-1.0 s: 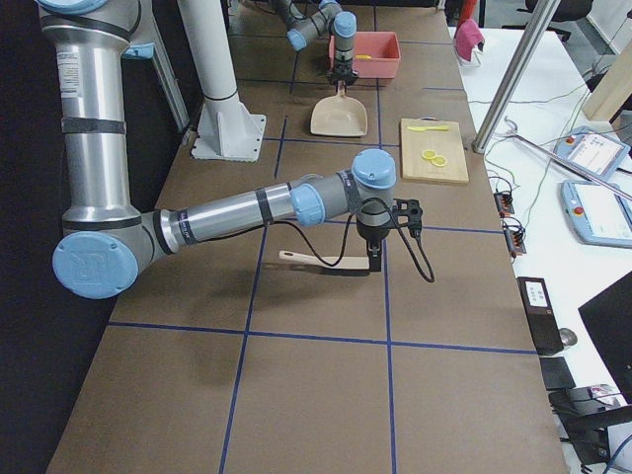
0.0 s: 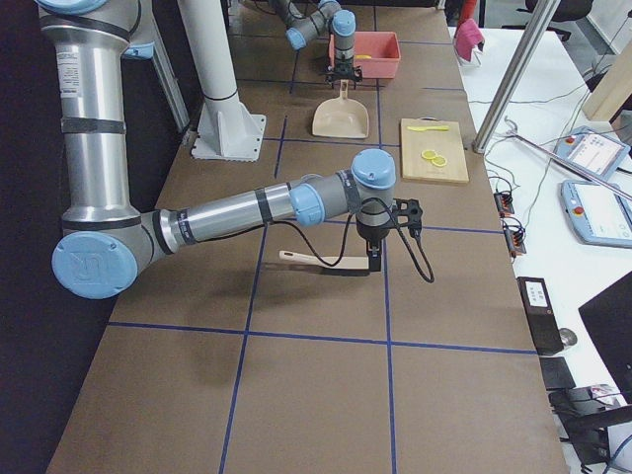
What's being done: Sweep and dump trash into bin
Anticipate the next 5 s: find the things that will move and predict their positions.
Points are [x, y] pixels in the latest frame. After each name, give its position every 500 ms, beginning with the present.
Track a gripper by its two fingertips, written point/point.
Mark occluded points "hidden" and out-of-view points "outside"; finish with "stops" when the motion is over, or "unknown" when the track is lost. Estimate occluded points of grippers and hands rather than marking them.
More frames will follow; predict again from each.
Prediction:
robot's left gripper: [357, 84]/[337, 84] [365, 59]/[344, 63] [374, 33]/[359, 46] [369, 2]/[361, 12] outside outside outside outside stops
robot's right gripper: [373, 238]/[374, 268] [374, 237]/[376, 267] [377, 238]/[377, 270] [372, 245]/[372, 278] [350, 264]/[355, 300] [348, 270]/[351, 305] [350, 270]/[350, 306] [350, 270]/[350, 305] [351, 269]/[352, 304] [347, 280]/[345, 316] [346, 298]/[343, 334]

